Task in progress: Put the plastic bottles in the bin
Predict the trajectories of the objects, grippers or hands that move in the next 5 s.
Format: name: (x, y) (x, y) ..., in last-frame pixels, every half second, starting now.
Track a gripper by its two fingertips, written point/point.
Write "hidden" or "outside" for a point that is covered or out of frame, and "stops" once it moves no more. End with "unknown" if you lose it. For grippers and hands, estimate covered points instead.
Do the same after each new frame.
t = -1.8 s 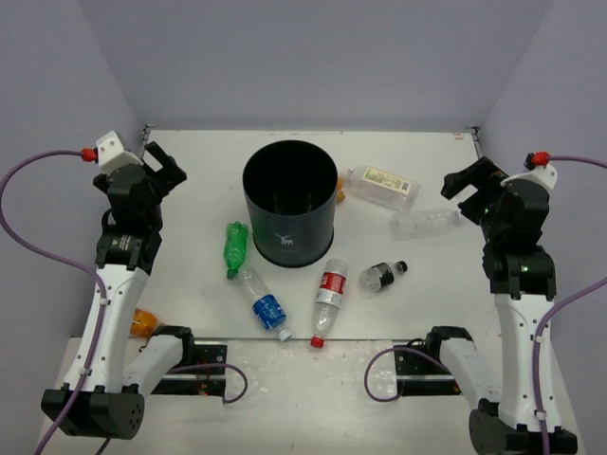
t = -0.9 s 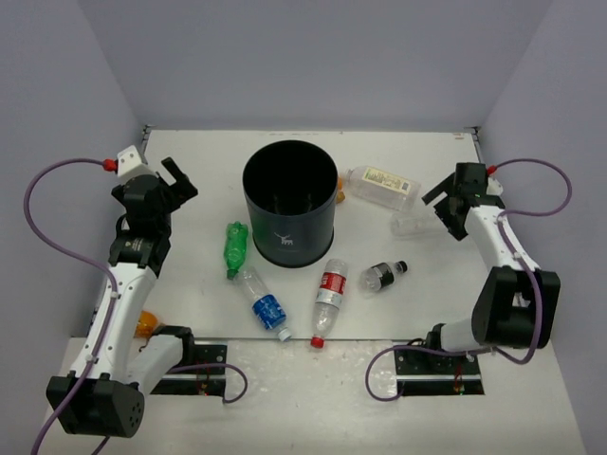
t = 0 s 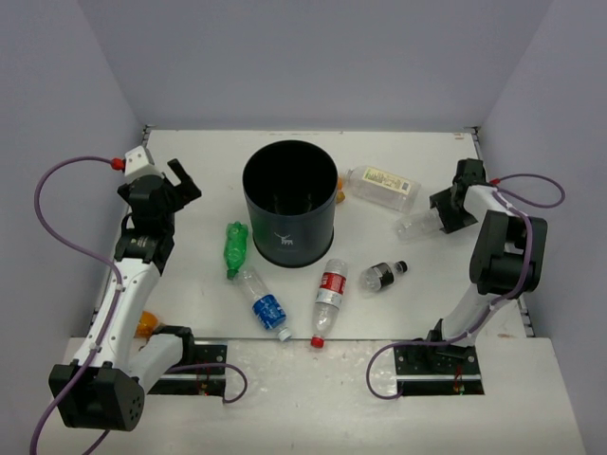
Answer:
clear unlabelled bottle: (430, 221) (407, 171) (373, 129) (300, 181) (286, 203) (298, 204) stops
green bottle: (235, 248) (235, 248) (235, 248) (235, 248) (235, 248) (235, 248) (239, 248) (232, 242) (219, 189) (262, 161) hidden
robot's left gripper: (156, 193)/(189, 178) (157, 194)/(189, 178) (154, 217)/(181, 193) (145, 284)/(160, 250) (149, 304)/(159, 270) (190, 241)/(216, 224) (223, 245)/(252, 239) (229, 245)/(245, 243) (209, 188)/(228, 183) (273, 147)/(295, 150) (257, 152)/(294, 155)
robot's right gripper: (434, 209)/(443, 229) (451, 194)/(461, 211) (361, 112)/(382, 110) (267, 144)/(285, 133) (280, 148)/(312, 134) (316, 153)/(348, 144) (351, 169)/(383, 164) (357, 175)/(389, 172) (361, 177)/(393, 174) (370, 186)/(402, 184) (373, 186)/(404, 184)

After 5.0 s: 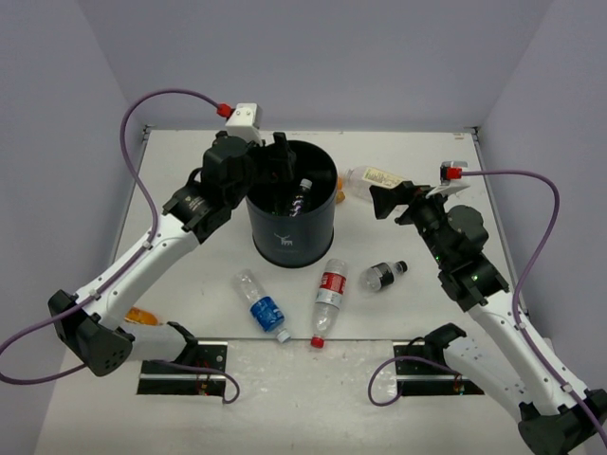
small orange bottle: (141, 323) (141, 323) (141, 323) (143, 322) (146, 317) (152, 309) (158, 303) (159, 233) (208, 172) (277, 160) (298, 199)
robot's left gripper: (258, 152)/(294, 155) (187, 198)/(218, 173) (133, 296)/(143, 262) (127, 325)/(129, 291) (133, 333)/(133, 301) (137, 324)/(140, 302) (137, 317)/(140, 295) (139, 265)/(147, 243) (190, 114)/(211, 105) (272, 124)/(294, 126) (276, 123)/(308, 130)
robot's right gripper: (373, 186)/(404, 184) (372, 186)/(404, 185) (362, 190)/(393, 188) (363, 189)/(393, 188) (366, 185)/(396, 186) (379, 180)/(410, 185) (382, 179)/(413, 185) (382, 181)/(413, 186) (391, 186)/(422, 193) (399, 225)/(428, 240) (397, 245)/(423, 264)

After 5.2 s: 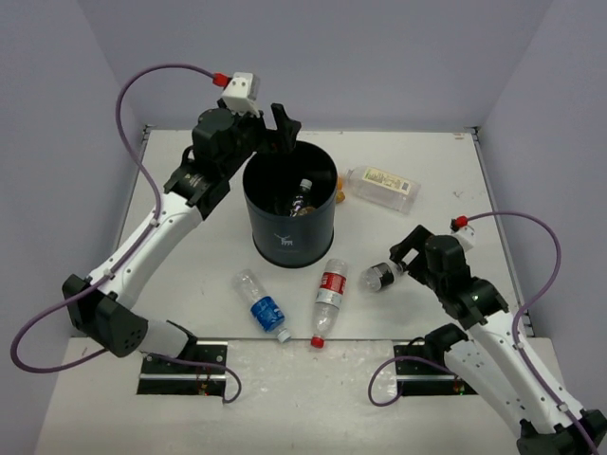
small black-label bottle: (382, 276) (382, 276) (394, 266) (392, 214) (321, 136) (273, 193) stops
blue-label bottle: (262, 304) (262, 304) (262, 304) (262, 304) (262, 304) (262, 304) (262, 304) (261, 305) (253, 310) (244, 302) (229, 219)
robot's left gripper: (263, 118)/(298, 123) (189, 197)/(223, 181) (185, 234)/(217, 215) (186, 247)/(217, 228) (197, 250)/(228, 234) (211, 247)/(243, 237) (215, 248)/(246, 239) (228, 276)/(257, 268) (233, 295)/(261, 285) (237, 288)/(253, 282) (217, 207)/(234, 201)
robot's right gripper: (393, 248)/(419, 267) (382, 260)/(408, 279) (374, 268)/(394, 285) (387, 215)/(401, 225) (311, 135)/(328, 129) (281, 156)/(309, 147) (305, 145)/(336, 140) (402, 190)/(429, 206) (409, 197)/(436, 217) (407, 205)/(434, 224) (398, 215)/(426, 231)

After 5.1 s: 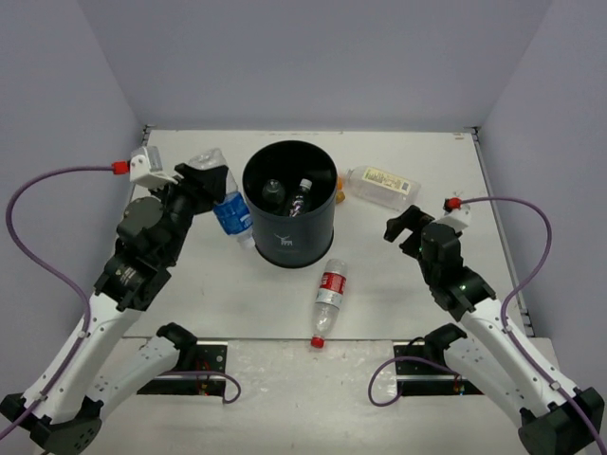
blue-label bottle: (226, 198) (264, 148) (291, 176) (295, 184) stops
red-label bottle: (328, 300) (328, 300) (328, 300) (328, 299) (329, 297) (348, 266) (373, 168) (296, 144) (281, 188) (278, 196) (278, 196)
robot's left gripper: (208, 171)/(226, 165) (251, 114)/(271, 111) (248, 110)/(282, 108) (193, 138)/(229, 126) (187, 214)/(216, 198) (183, 222)/(212, 204) (178, 224)/(207, 205) (175, 226)/(205, 207) (178, 226)/(208, 207) (178, 224)/(208, 205) (183, 224)/(214, 206)
robot's right gripper: (389, 221)/(418, 235) (357, 264)/(383, 270) (351, 270)/(376, 275) (332, 287)/(358, 291) (321, 285)/(341, 290) (346, 265)/(358, 269) (395, 127)/(411, 130) (281, 138)/(314, 131) (326, 110)/(361, 107) (328, 97)/(357, 100) (311, 167)/(336, 169)

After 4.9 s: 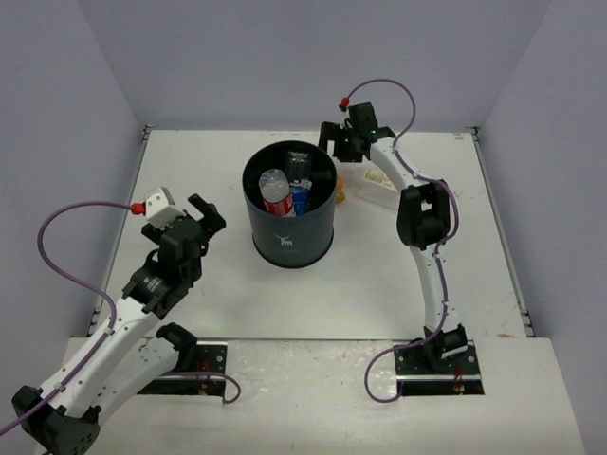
small orange bottle: (338, 185) (337, 185) (338, 186) (367, 92) (303, 149) (303, 207) stops
large clear bottle with cream label: (381, 187) (383, 188) (386, 189) (387, 190) (387, 190) (387, 190) (387, 190) (387, 190) (390, 193) (394, 181) (389, 111)
robot's right gripper: (315, 158)/(340, 160) (314, 171)/(336, 173) (321, 173)/(339, 174) (355, 70)/(379, 70) (290, 140)/(307, 129) (290, 156)/(315, 137) (356, 124)/(389, 106) (361, 183)/(382, 162) (373, 200)/(389, 178) (374, 195)/(388, 178) (369, 107)/(396, 87)

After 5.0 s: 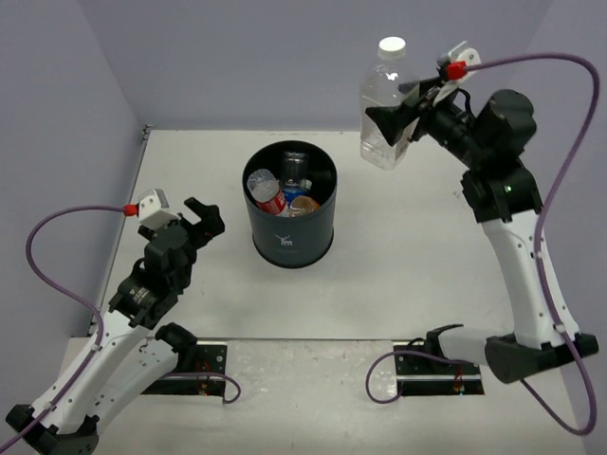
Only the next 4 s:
large clear bottle with cream label: (389, 105) (333, 135) (289, 161) (290, 169) stops
robot's left gripper: (185, 222)/(215, 206) (183, 224)/(213, 208) (183, 226)/(213, 209) (184, 226)/(214, 210) (184, 226)/(215, 210) (185, 226)/(215, 210) (185, 226)/(215, 210) (186, 220)/(217, 204) (173, 221)/(201, 201)
robot's right gripper: (368, 107)/(396, 87) (283, 140)/(299, 119) (275, 163)/(293, 149) (276, 170)/(295, 153) (273, 181)/(290, 159) (274, 190)/(297, 164) (294, 160)/(324, 132) (381, 166)/(413, 172) (401, 213)/(428, 227)

